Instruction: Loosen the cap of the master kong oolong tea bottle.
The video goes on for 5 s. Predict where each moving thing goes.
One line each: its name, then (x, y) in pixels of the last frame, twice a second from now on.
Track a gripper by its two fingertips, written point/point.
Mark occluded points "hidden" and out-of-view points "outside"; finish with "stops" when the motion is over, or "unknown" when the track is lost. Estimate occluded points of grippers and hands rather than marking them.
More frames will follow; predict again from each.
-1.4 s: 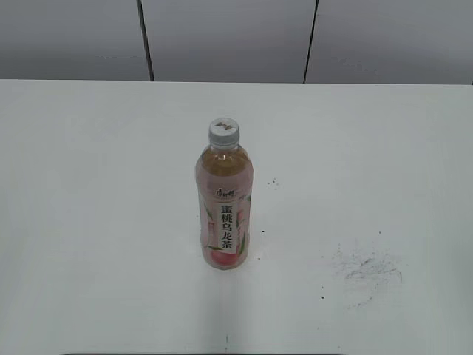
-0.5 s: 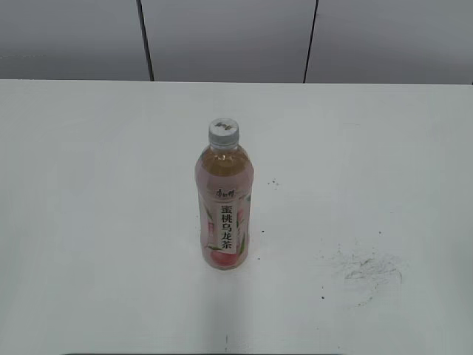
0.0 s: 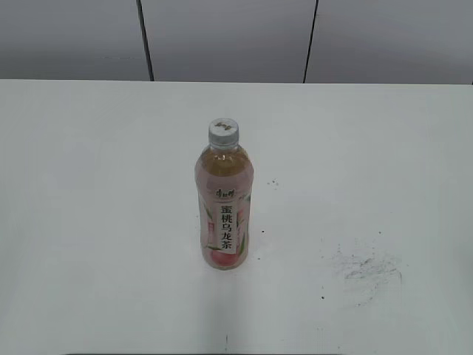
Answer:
robot's left gripper: outside outside outside (13, 34)/(53, 37) (93, 77)/(126, 87) (138, 135)/(165, 158) (166, 155)/(190, 186) (198, 157)/(220, 186) (244, 154)/(269, 183) (242, 157)/(262, 180) (242, 155)/(261, 178)

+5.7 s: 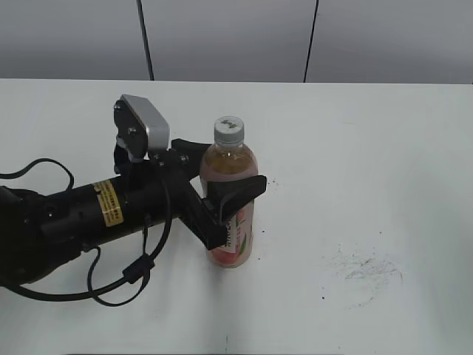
robot's right gripper: outside (454, 90)/outside (286, 61)/(317, 52) (228, 72)/(264, 65) (207, 91)/(247, 82) (202, 118)/(241, 109) (217, 141)/(247, 133) (221, 142)/(241, 131) (229, 146)/(233, 127) (235, 148)/(222, 128) (231, 148)/(207, 135)

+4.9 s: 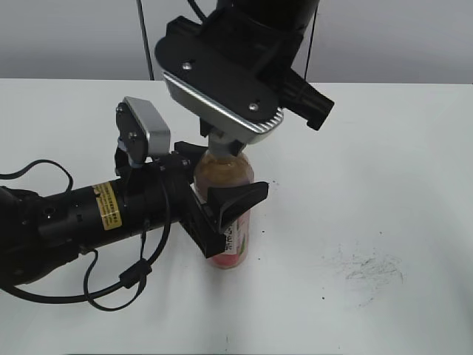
robot's right gripper: (231, 148)/(207, 135) (229, 166)/(201, 124) (209, 153)/(240, 127) (216, 145)/(235, 133) (226, 150)/(224, 129) (233, 147)/(208, 134) (233, 152)/(201, 132) (216, 158)/(232, 123) (210, 144)/(246, 132) (217, 144)/(236, 133) (229, 150)/(220, 129)

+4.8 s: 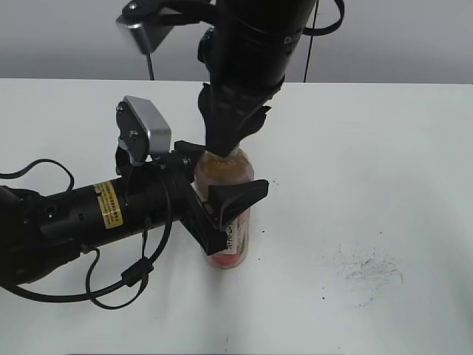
robot's right gripper: (223, 148)/(230, 129) (234, 147)/(211, 132) (234, 143)/(207, 137) (230, 163)/(211, 121) (208, 148)/(243, 129) (219, 143)/(238, 132) (227, 151)/(218, 130) (232, 146)/(204, 138) (232, 144)/(204, 138) (229, 155)/(191, 134) (209, 162)/(208, 118)

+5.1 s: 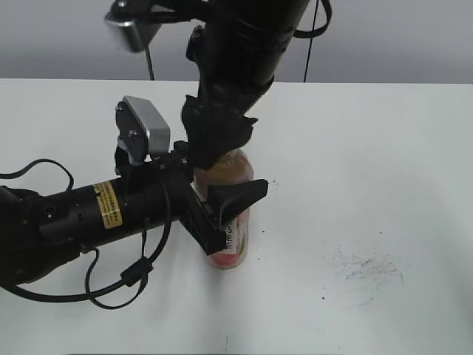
robot's right gripper: (200, 159)/(214, 119) (198, 145)/(243, 131) (213, 144)/(231, 132) (226, 147)/(217, 126) (234, 138)/(207, 132) (232, 134)/(206, 134) (232, 135)/(205, 133) (237, 143)/(189, 127) (221, 158)/(204, 114) (200, 145)/(235, 121) (211, 136)/(233, 126)

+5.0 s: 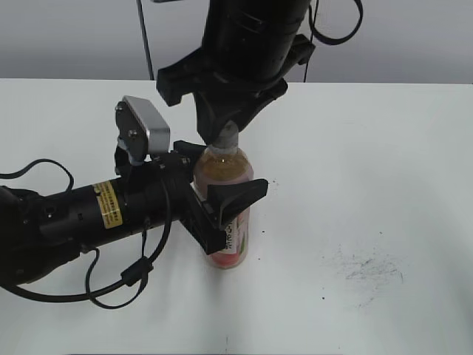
white bottle cap: (223, 132) (222, 131) (222, 130) (221, 129) (220, 128) (220, 127) (232, 120) (253, 108) (273, 96) (336, 155) (375, 232)
robot's right gripper: (212, 135)/(232, 126) (218, 141)/(221, 122) (229, 142)/(210, 125) (232, 135)/(205, 131) (231, 132)/(205, 133) (228, 130)/(205, 136) (227, 129)/(205, 137) (223, 124)/(199, 129) (287, 104)/(263, 94) (356, 123)/(356, 108) (369, 246)/(380, 236)

